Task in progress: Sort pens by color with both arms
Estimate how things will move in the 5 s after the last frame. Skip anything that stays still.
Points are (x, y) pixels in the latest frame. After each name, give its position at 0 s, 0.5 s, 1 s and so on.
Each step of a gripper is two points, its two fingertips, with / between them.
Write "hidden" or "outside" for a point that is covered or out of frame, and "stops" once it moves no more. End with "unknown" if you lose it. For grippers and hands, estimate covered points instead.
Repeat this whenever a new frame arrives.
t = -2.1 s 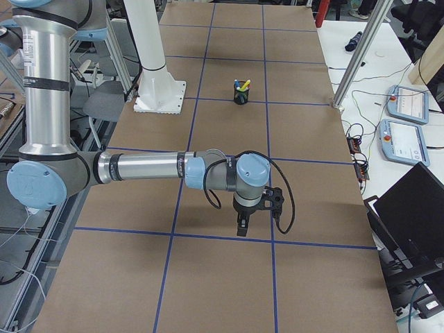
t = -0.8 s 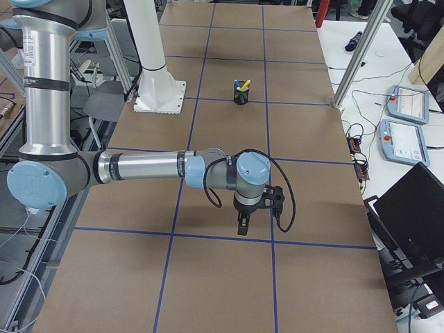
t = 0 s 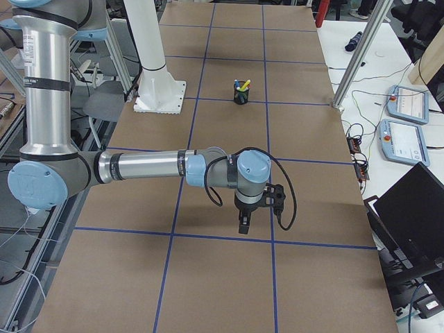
robot's left gripper: outside outside outside outside/(254, 4) (259, 13)/(256, 18) (259, 23)/(257, 29) (261, 30)/(258, 36) (263, 34)/(260, 40) stops
robot's right gripper: (245, 205)/(243, 229) (250, 201)/(248, 225) (257, 192)/(256, 215) (268, 173)/(272, 193) (269, 163)/(275, 183) (270, 142)/(274, 161) (265, 114)/(268, 131) (258, 97)/(258, 113) (253, 85)/(251, 100) (246, 72)/(243, 86) (245, 60)/(237, 71)

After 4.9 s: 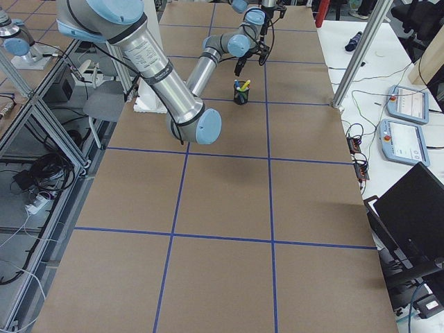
robot's right gripper: (244, 62)/(237, 73) (247, 60)/(238, 69) (247, 68)/(238, 78) (244, 73)/(235, 81) (239, 75)/(231, 83) (237, 77)/(231, 84) stops

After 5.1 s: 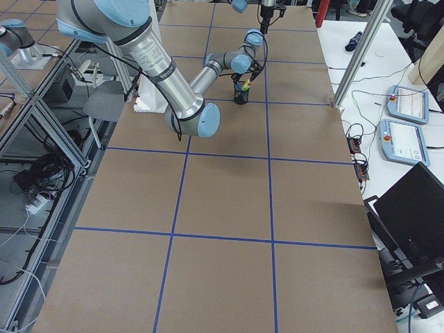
blue marker pen: (240, 91) (240, 85) (238, 75) (236, 65) (256, 67) (286, 73) (305, 86) (306, 98) (299, 106) (298, 111) (299, 113)
robot's right gripper: (237, 80)/(234, 83) (236, 77)/(235, 79) (233, 65)/(231, 67) (232, 54)/(229, 55) (247, 50)/(246, 52) (274, 64)/(274, 67) (299, 86)/(299, 88) (295, 96)/(296, 99) (287, 106)/(288, 108) (287, 111)/(288, 113) (289, 113)/(289, 115)

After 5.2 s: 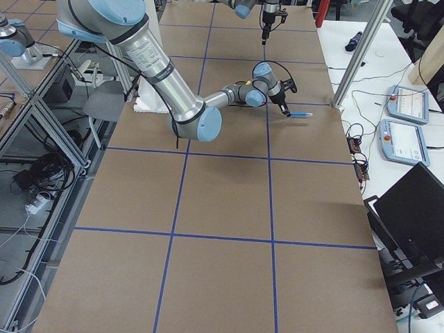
robot's left gripper: (266, 39)/(263, 45) (266, 39)/(263, 45) (266, 39)/(263, 45) (267, 39)/(264, 45) (270, 39)/(266, 44) (269, 47)/(263, 52) (269, 56)/(262, 62) (264, 72)/(256, 80) (257, 78)/(247, 87) (254, 82)/(244, 91) (252, 84)/(243, 92)
robot's right gripper: (289, 114)/(289, 116) (289, 115)/(290, 117) (289, 111)/(291, 117) (291, 98)/(295, 109) (301, 91)/(305, 105) (308, 93)/(310, 108) (302, 98)/(302, 114) (297, 103)/(295, 118) (292, 114)/(290, 129) (287, 116)/(286, 130) (286, 118)/(285, 131)

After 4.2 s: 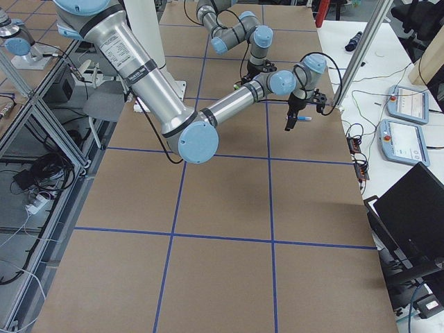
robot's left gripper: (255, 80)/(245, 89) (253, 83)/(243, 92) (250, 84)/(242, 92) (248, 86)/(242, 92) (247, 87)/(242, 92) (247, 87)/(242, 91) (248, 86)/(243, 91) (249, 86)/(244, 91) (248, 87)/(245, 90) (249, 87)/(247, 89) (249, 79)/(247, 81)

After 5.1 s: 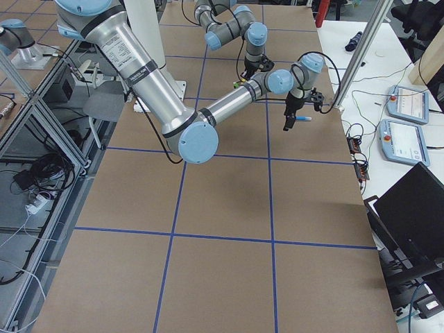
red and white marker pen: (242, 84) (252, 72) (263, 60) (279, 65) hidden hidden hidden hidden (298, 100) (298, 103) (296, 105)
robot's left gripper: (249, 77)/(247, 79) (252, 57)/(250, 59) (264, 53)/(263, 55) (278, 56)/(277, 58) (292, 63)/(292, 65) (297, 69)/(297, 71) (296, 76)/(296, 77) (295, 86)/(296, 87) (295, 91)/(296, 92) stops

